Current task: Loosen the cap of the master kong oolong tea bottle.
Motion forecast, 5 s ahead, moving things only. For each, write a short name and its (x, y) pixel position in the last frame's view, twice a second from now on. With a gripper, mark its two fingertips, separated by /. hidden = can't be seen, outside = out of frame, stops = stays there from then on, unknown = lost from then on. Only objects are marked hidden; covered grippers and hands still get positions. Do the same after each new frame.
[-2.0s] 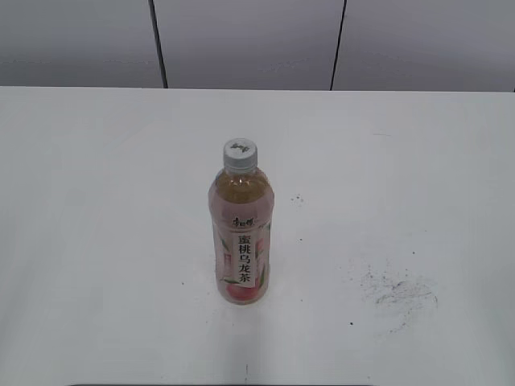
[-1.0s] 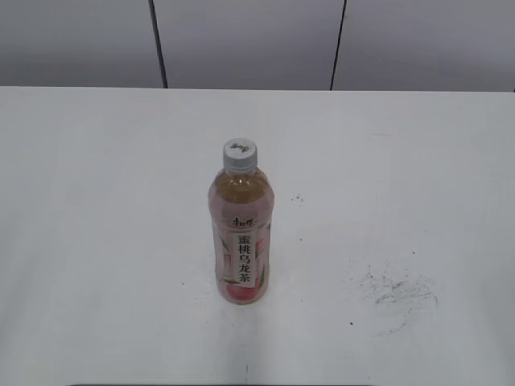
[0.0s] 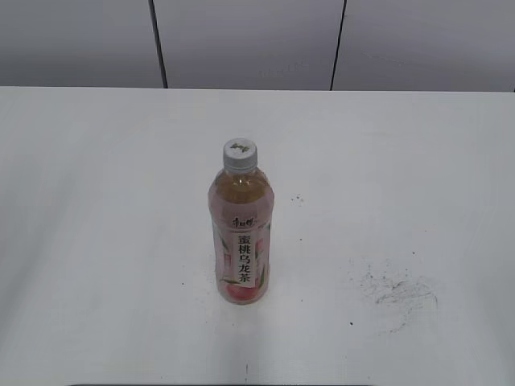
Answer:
robot's left gripper: outside outside (32, 76)/(69, 81) (71, 133)/(112, 142) (114, 194)/(146, 219) (147, 207)/(170, 245) (194, 178)/(215, 219) (224, 173)/(245, 214) (254, 172)/(275, 211) (260, 193)/(281, 229) (266, 178)/(288, 213)

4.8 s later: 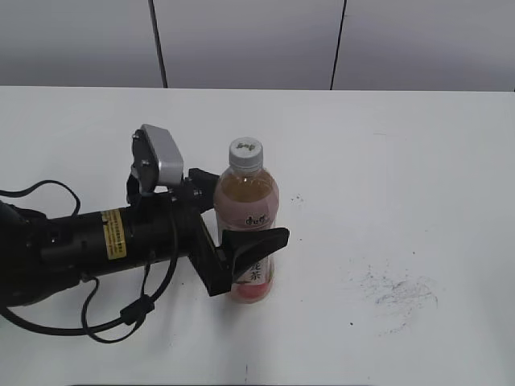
robot's left gripper: (260, 195)/(281, 230) (270, 181)/(289, 215) (277, 193)/(291, 223) stops
robot's right gripper: outside outside outside outside outside outside (512, 177)/outside (376, 114)/(409, 92) (212, 103)/(258, 88) (215, 121)/(258, 109) (229, 147)/(270, 133)

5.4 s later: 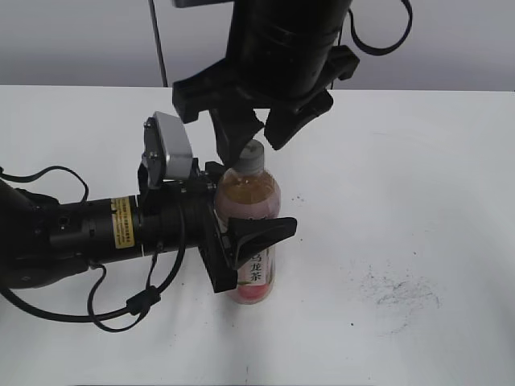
oolong tea bottle: (248, 226) (248, 226) (248, 226) (247, 227) (247, 227) (249, 227) (250, 226) (249, 224) (249, 222) (246, 217) (244, 213)
robot's left gripper: (277, 192)/(291, 223) (277, 192)/(291, 223) (277, 192)/(291, 222) (277, 193)/(292, 223) (278, 194)/(291, 225) (277, 193)/(291, 223) (279, 194)/(293, 224) (277, 189)/(292, 218) (279, 192)/(293, 222) (275, 186)/(290, 214) (266, 173)/(284, 198)
robot's right gripper: (228, 157)/(268, 142) (235, 161)/(259, 151) (241, 166)/(254, 147) (245, 171)/(237, 148) (244, 174)/(219, 156) (208, 205)/(213, 151) (201, 180)/(238, 147) (213, 170)/(249, 137) (251, 106)/(290, 75) (306, 111)/(345, 88) (309, 121)/(347, 97)

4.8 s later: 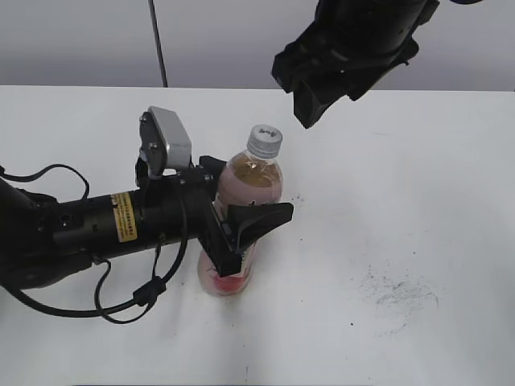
oolong tea bottle: (244, 213) (243, 214) (243, 214) (240, 218) (234, 223) (229, 227) (223, 229) (217, 230) stops
robot's left gripper: (271, 180)/(287, 206) (264, 172)/(282, 196) (270, 180)/(286, 207) (269, 187)/(285, 215) (257, 200)/(274, 228) (253, 208)/(270, 235) (232, 214)/(249, 242) (230, 206)/(248, 237) (231, 201)/(248, 229) stops
robot's right gripper: (309, 121)/(347, 97) (309, 121)/(347, 97) (309, 121)/(347, 97) (309, 121)/(347, 97) (307, 122)/(345, 99) (300, 125)/(338, 103) (298, 127)/(335, 104) (298, 127)/(335, 104) (292, 129)/(330, 107) (247, 131)/(283, 112) (194, 159)/(231, 137)

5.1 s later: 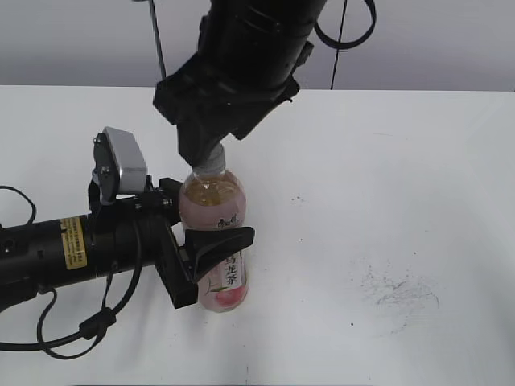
robot's right gripper: (195, 153)/(232, 131) (195, 158)/(231, 135) (188, 166)/(221, 145) (201, 162)/(217, 148) (211, 165)/(208, 143) (208, 170)/(181, 154) (202, 188)/(175, 146) (172, 184)/(203, 145) (186, 172)/(226, 145) (194, 166)/(216, 152) (206, 171)/(204, 147)

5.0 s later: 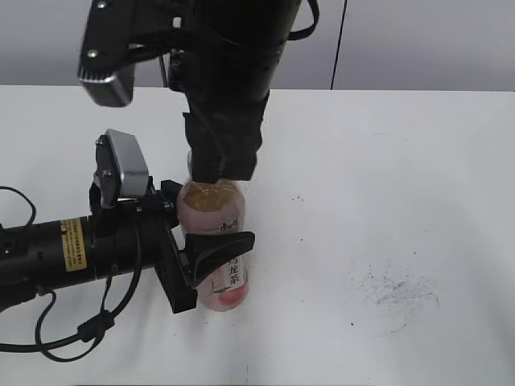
robot's right gripper: (207, 171)/(203, 147) (215, 170)/(187, 155) (216, 184)/(182, 144) (167, 174)/(197, 135) (185, 168)/(227, 142) (159, 141)/(209, 121) (178, 157)/(224, 135) (180, 162)/(222, 142) (189, 166)/(219, 150) (197, 169)/(208, 148) (209, 173)/(195, 150)

